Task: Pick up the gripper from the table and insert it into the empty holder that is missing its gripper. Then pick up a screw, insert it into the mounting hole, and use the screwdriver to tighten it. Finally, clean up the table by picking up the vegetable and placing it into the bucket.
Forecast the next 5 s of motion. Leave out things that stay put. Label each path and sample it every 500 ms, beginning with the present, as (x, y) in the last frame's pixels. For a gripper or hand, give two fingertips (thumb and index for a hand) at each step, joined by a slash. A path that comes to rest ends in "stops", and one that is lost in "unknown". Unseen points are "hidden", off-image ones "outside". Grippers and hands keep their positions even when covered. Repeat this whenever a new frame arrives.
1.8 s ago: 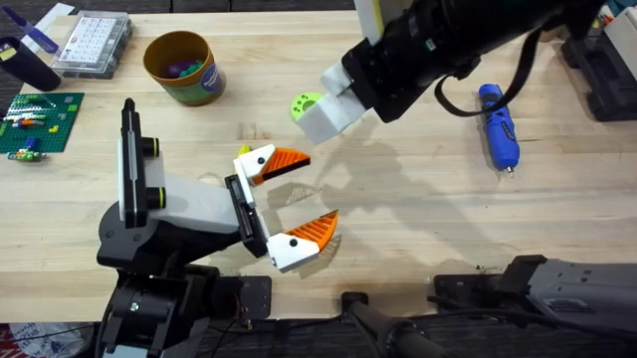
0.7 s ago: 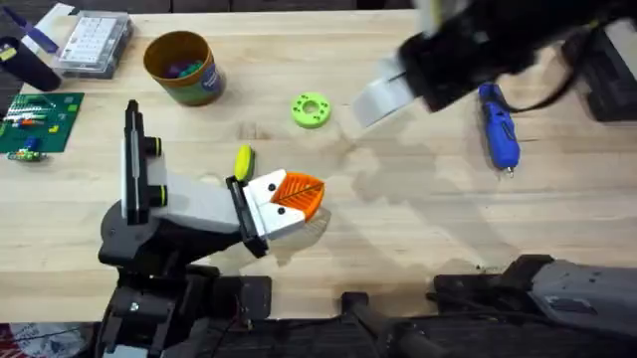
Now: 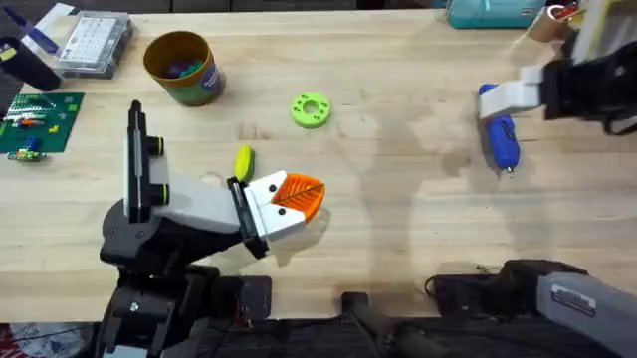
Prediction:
robot's right gripper: (484, 115)/(541, 115) (508, 96)/(561, 96) (479, 108)/(518, 106) (472, 107)/(509, 104) (467, 107)/(506, 102) (466, 107)/(506, 105) (465, 108)/(505, 107) (465, 111)/(503, 109) (480, 111)/(484, 110) (462, 114)/(491, 113) (458, 119)/(491, 116)

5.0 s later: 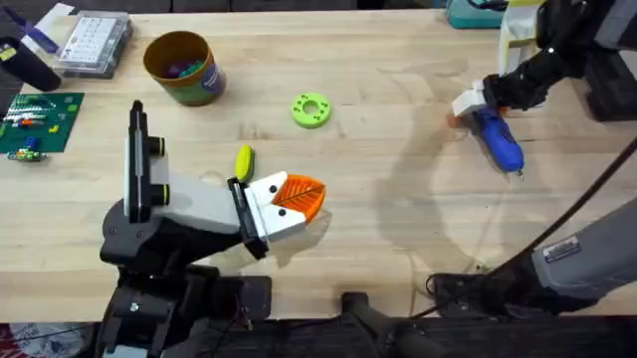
blue electric screwdriver: (495, 130) (494, 130) (498, 130) (502, 130) (447, 101) (391, 71) (319, 57) (254, 75) (232, 88) (232, 95) (234, 101)
robot's right gripper: (458, 119)/(491, 116) (462, 123)/(490, 117) (478, 122)/(478, 122) (485, 111)/(485, 111) (463, 63)/(463, 63) outside outside (195, 15)/(195, 15) (180, 59)/(180, 59) (194, 81)/(194, 81) (200, 88)/(200, 88)

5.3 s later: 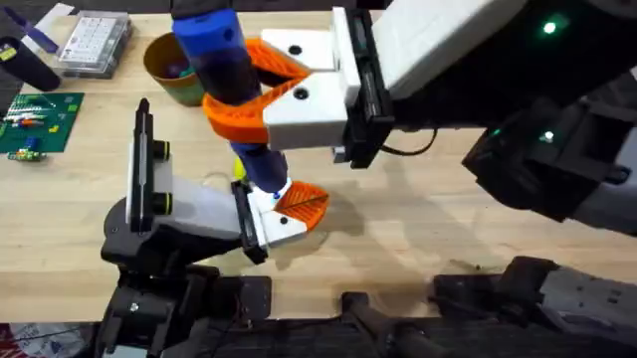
blue electric screwdriver: (235, 101) (232, 104) (232, 104) (230, 108) (228, 95) (239, 71) (290, 59) (354, 46) hidden hidden hidden
robot's right gripper: (200, 88)/(200, 88) (200, 93)/(200, 93) (200, 94)/(200, 94) (198, 99)/(198, 99) (198, 97)/(198, 97) outside (271, 7)/(271, 7) (336, 27)/(336, 27) (359, 60)/(359, 60) (369, 82)/(369, 80) (370, 91)/(367, 50)

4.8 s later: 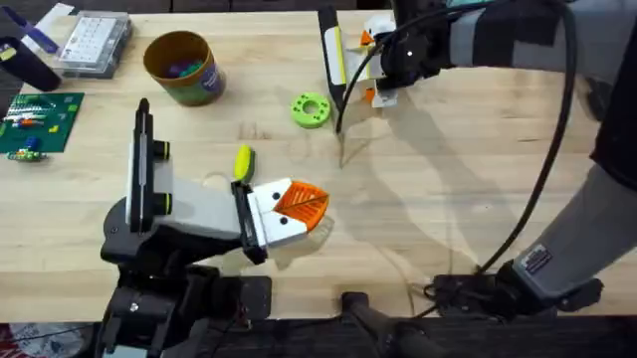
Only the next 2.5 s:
human hand: outside outside outside outside (385, 249)/(396, 234) (386, 157)/(415, 120)

